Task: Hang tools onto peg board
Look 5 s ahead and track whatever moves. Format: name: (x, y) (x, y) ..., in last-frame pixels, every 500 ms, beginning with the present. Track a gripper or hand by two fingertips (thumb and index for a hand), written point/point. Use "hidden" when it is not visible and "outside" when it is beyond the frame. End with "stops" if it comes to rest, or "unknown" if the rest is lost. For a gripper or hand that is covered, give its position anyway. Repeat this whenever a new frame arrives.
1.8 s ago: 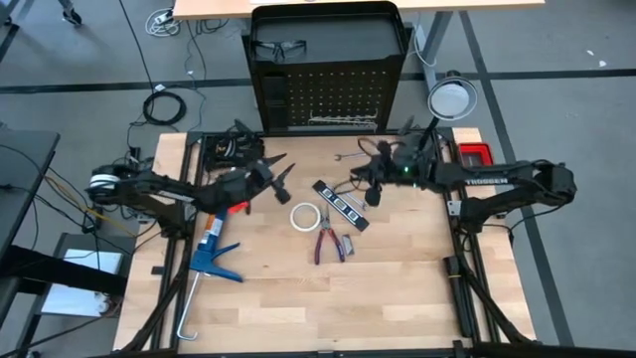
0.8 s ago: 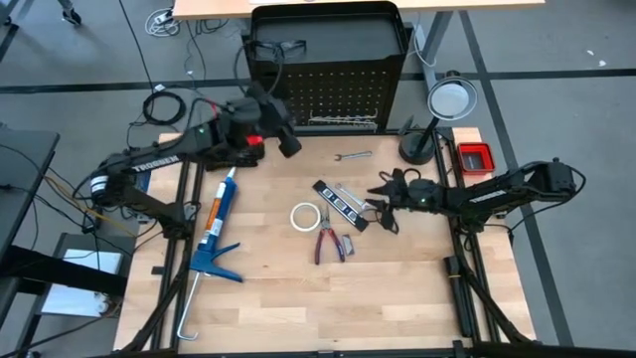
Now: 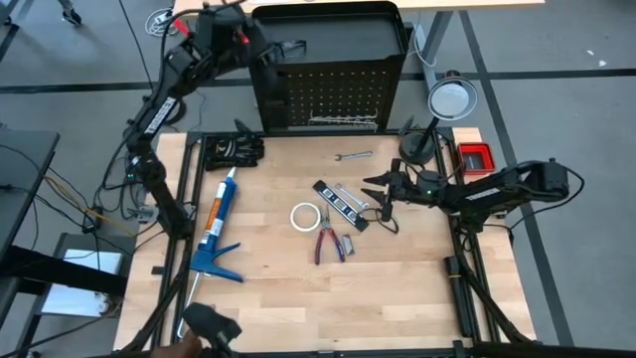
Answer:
operator's hand: (206, 347)/(192, 331) (212, 337)/(198, 324) (214, 333)/(206, 319) (210, 326)/(202, 313) (200, 317)/(190, 303) (195, 314)/(184, 301) (203, 324)/(192, 312) (206, 338)/(197, 325) (210, 343)/(202, 332) (212, 335)/(201, 323) (224, 319)/(208, 310)
robot's left gripper: (269, 38)/(276, 51) (268, 23)/(277, 35) (265, 18)/(275, 27) (272, 37)/(280, 47) (260, 28)/(268, 40) (248, 3)/(259, 14) (259, 10)/(270, 20) (258, 42)/(268, 51) (268, 44)/(277, 54) (268, 13)/(278, 23) outside

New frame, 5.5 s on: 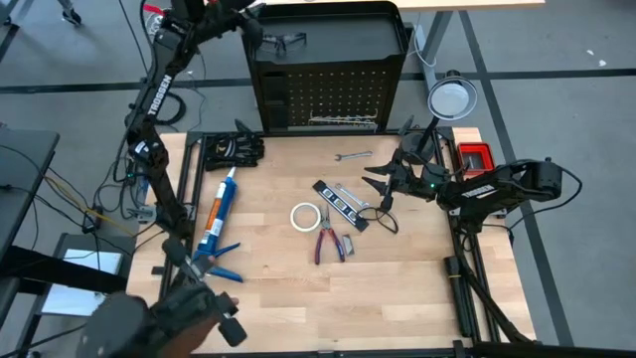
black-framed safety glasses: (279, 43) (279, 43) (279, 43) (280, 44) (280, 44) (279, 44) (282, 45) (282, 45) (282, 45) (283, 42) (289, 31)
operator's hand: (237, 302)/(215, 296) (231, 313)/(215, 301) (226, 323)/(215, 306) (224, 336)/(215, 317) (225, 338)/(218, 319) (224, 340)/(217, 322) (223, 342)/(216, 324) (225, 344)/(216, 324) (229, 342)/(220, 323) (230, 337)/(221, 316) (229, 344)/(215, 309)
robot's left gripper: outside/(264, 6) (265, 19)/(270, 27) (268, 27)/(272, 34) (271, 38)/(274, 46) (275, 45)/(275, 46) (276, 46)/(276, 46) (279, 39)/(279, 39) (277, 34)/(279, 38) (273, 40)/(279, 49) (278, 44)/(279, 46) (284, 37)/(284, 37)

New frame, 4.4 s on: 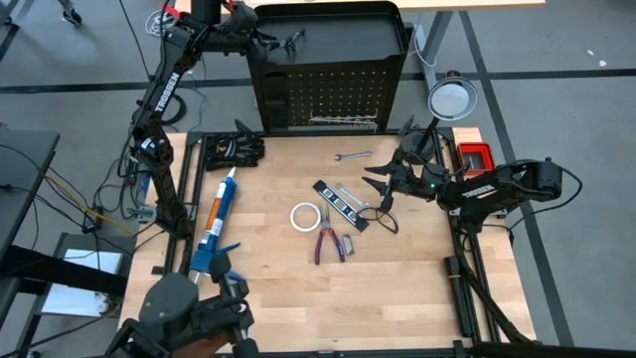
black-framed safety glasses: (282, 44) (288, 33) (297, 35) (323, 88) (332, 144) (305, 187) (290, 195) stops
operator's hand: (231, 336)/(223, 317) (229, 343)/(217, 310) (229, 348)/(212, 304) outside outside outside outside outside outside outside outside
robot's left gripper: (276, 45)/(279, 49) (283, 40)/(283, 40) (293, 31)/(293, 31) (319, 72)/(319, 73) (322, 154)/(322, 154) (302, 194)/(302, 194) (285, 204)/(285, 207) (284, 202)/(285, 209) (295, 187)/(296, 196) (277, 176)/(279, 185) (259, 173)/(262, 182)
robot's right gripper: (362, 177)/(364, 169) (362, 177)/(364, 169) (362, 177)/(364, 169) (362, 177)/(364, 169) (362, 177)/(364, 169) (362, 177)/(364, 169) (362, 177)/(364, 169) (362, 176)/(364, 168) (371, 180)/(373, 172) (375, 178)/(377, 170) (377, 177)/(378, 170)

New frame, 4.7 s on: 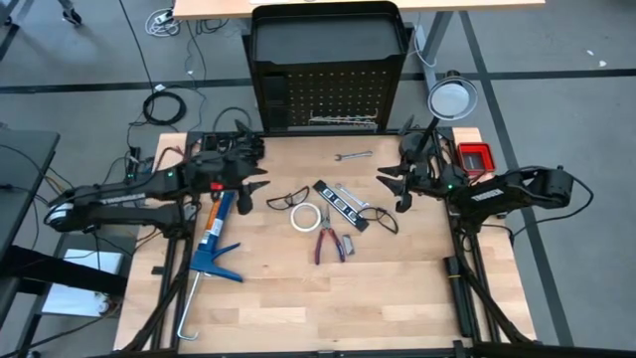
robot's left gripper: (268, 173)/(270, 182) (257, 175)/(260, 185) (256, 173)/(259, 181) (256, 177)/(259, 184) (256, 177)/(259, 184) (255, 178)/(259, 186) (248, 179)/(252, 187) (242, 176)/(246, 184) stops
robot's right gripper: (377, 176)/(378, 169) (377, 177)/(377, 170) (376, 178)/(377, 171) (376, 177)/(377, 171) (396, 168)/(397, 160) (416, 168)/(416, 159) (398, 179)/(399, 172) (392, 191)/(393, 184) (399, 187)/(399, 180) (399, 195)/(398, 188) (399, 195)/(398, 188)

